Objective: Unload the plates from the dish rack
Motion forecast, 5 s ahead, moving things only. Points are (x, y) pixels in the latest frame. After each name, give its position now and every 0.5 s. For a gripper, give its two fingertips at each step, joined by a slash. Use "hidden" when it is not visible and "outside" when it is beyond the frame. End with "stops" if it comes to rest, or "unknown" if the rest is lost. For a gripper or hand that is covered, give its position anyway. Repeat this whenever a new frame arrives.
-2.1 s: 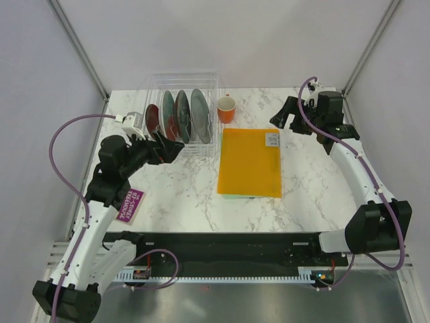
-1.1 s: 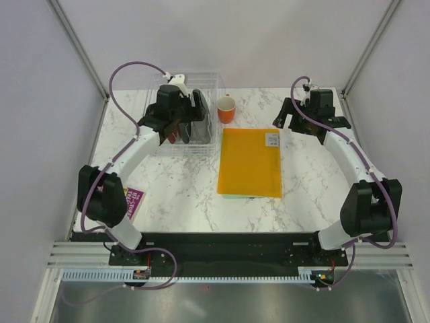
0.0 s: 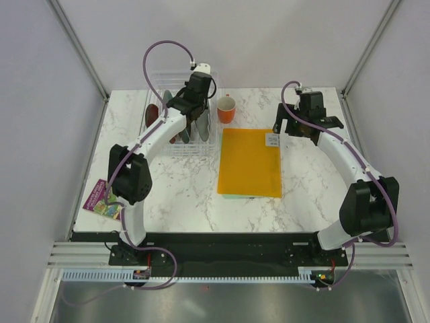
grey-green plate: (201, 114) (206, 109) (217, 122) (223, 133) (220, 134) (225, 133) (227, 134) (246, 127) (272, 115) (296, 105) (297, 107)
robot's left gripper: (196, 99)/(197, 99) (197, 87)/(197, 87) (204, 115)/(205, 115) (207, 118)/(207, 118) (199, 126)/(199, 126) (206, 123)/(206, 123) (205, 124)/(205, 124) (189, 121)/(201, 118) (190, 121)/(197, 120) (183, 125)/(198, 121) (183, 124)/(199, 121)
robot's right gripper: (274, 128)/(295, 131) (267, 119)/(288, 121) (245, 118)/(258, 120) (241, 122)/(254, 125) (236, 131)/(245, 133) (235, 137)/(240, 139) (237, 138)/(240, 139) (272, 115)/(272, 115) (282, 112)/(282, 112) (316, 93)/(316, 93) (318, 102)/(318, 102)

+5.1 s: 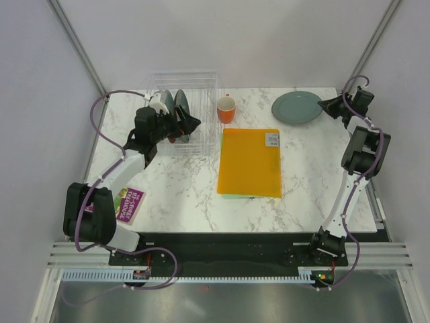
dark blue plate with white sprigs: (183, 116) (183, 116) (182, 116) (180, 115) (181, 115) (181, 115) (181, 114) (186, 107) (208, 105) (233, 125) (241, 132)
robot's left gripper: (182, 124)/(198, 121) (178, 124)/(195, 121) (168, 109)/(188, 106) (171, 104)/(171, 104) (177, 105)/(177, 105) (176, 105)/(176, 105) (178, 104)/(178, 104) (174, 95)/(174, 95) (189, 84)/(189, 84) (215, 122)/(215, 122) (223, 118)/(223, 118)
robot's right gripper: (319, 105)/(319, 105) (316, 110)/(320, 118) (323, 112)/(330, 120) (312, 107)/(323, 114) (312, 110)/(324, 117) (311, 110)/(325, 117) (309, 112)/(323, 119) (304, 111)/(317, 117) (285, 117)/(296, 122) (264, 120)/(272, 125) (258, 126)/(259, 126)

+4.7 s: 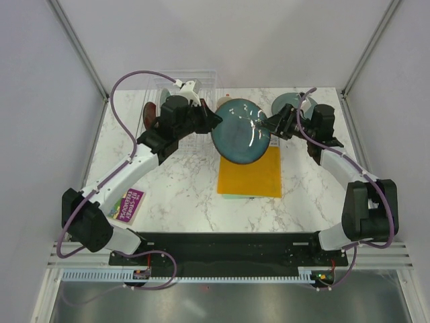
dark blue plate with white sprigs: (241, 131) (241, 132) (283, 102) (295, 105) (296, 106) (297, 109) stops
robot's left gripper: (221, 118)/(221, 118) (219, 118)/(223, 118) (185, 109)/(209, 109) (163, 114)/(189, 114) (160, 117)/(185, 116) (160, 118)/(185, 117) (159, 120)/(184, 119) (152, 113)/(174, 112) (161, 111)/(161, 111) (162, 110)/(162, 110) (164, 95)/(164, 95)
robot's right gripper: (258, 124)/(265, 129) (259, 126)/(259, 126) (303, 101)/(303, 101) (313, 109)/(313, 109) (312, 107)/(312, 108) (309, 106)/(317, 115) (312, 112)/(327, 123) (308, 100)/(328, 109) (300, 112)/(320, 120) stops

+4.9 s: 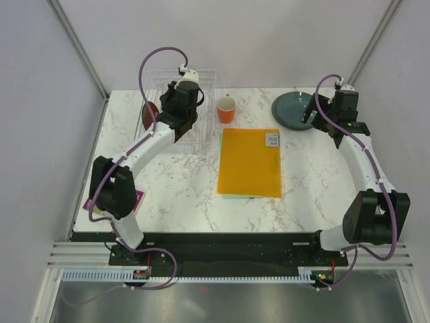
red and teal plate: hidden (198, 102) (219, 128) (230, 139) (244, 132) (269, 118) (292, 106) (297, 103) (298, 105) (301, 109) (302, 110)
robot's left gripper: (163, 97)/(164, 97) (182, 100)/(182, 100) (208, 140)/(208, 140) (212, 137)/(212, 137) (217, 139)/(217, 138) (184, 126)/(196, 121) (152, 120)/(175, 118) (146, 123)/(170, 122) (146, 123)/(169, 122) (145, 124)/(168, 123) (142, 121)/(166, 120)
robot's right gripper: (301, 116)/(322, 124) (276, 123)/(294, 127) (256, 126)/(270, 128) (250, 133)/(262, 135) (253, 134)/(253, 134) (293, 112)/(293, 112) (310, 107)/(310, 107) (317, 104)/(317, 104) (311, 105)/(314, 111) (310, 105)/(321, 117) (313, 102)/(328, 113)

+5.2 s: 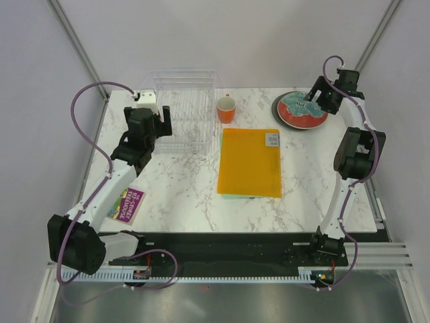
small dark red floral plate: hidden (152, 120) (152, 120) (152, 120) (153, 120) (155, 120) (157, 118) (166, 108) (186, 109) (214, 130) (222, 131)
robot's left gripper: (141, 121)/(165, 120) (133, 115)/(155, 114) (136, 106)/(154, 104) (143, 111)/(152, 110) (142, 112)/(148, 111) (146, 112)/(146, 112) (148, 113)/(148, 113) (142, 94)/(142, 94) (174, 105)/(174, 105) (197, 123)/(197, 123) (201, 128)/(201, 128)
robot's right gripper: (306, 99)/(322, 108) (296, 99)/(314, 108) (291, 104)/(309, 111) (291, 108)/(308, 115) (290, 109)/(307, 116) (289, 110)/(307, 117) (289, 111)/(307, 118) (289, 114)/(306, 120) (255, 127)/(271, 129) (233, 133)/(247, 133) (233, 132)/(233, 132)

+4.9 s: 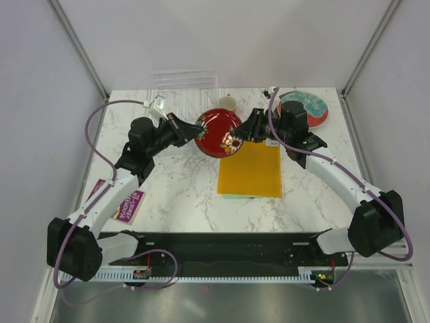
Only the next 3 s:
small dark red floral plate: (219, 133) (236, 123) (292, 95) (300, 99) (299, 105) (299, 108) (299, 109)
robot's left gripper: (202, 128)/(202, 128) (194, 133)/(205, 128) (175, 142)/(192, 138) (167, 145)/(187, 143) (166, 148)/(186, 146) (163, 151)/(184, 149) (157, 153)/(179, 152)
robot's right gripper: (231, 132)/(236, 132) (248, 124)/(248, 124) (307, 95)/(307, 95) (311, 101)/(311, 101) (309, 108)/(309, 108) (301, 107)/(315, 118) (300, 107)/(322, 112)

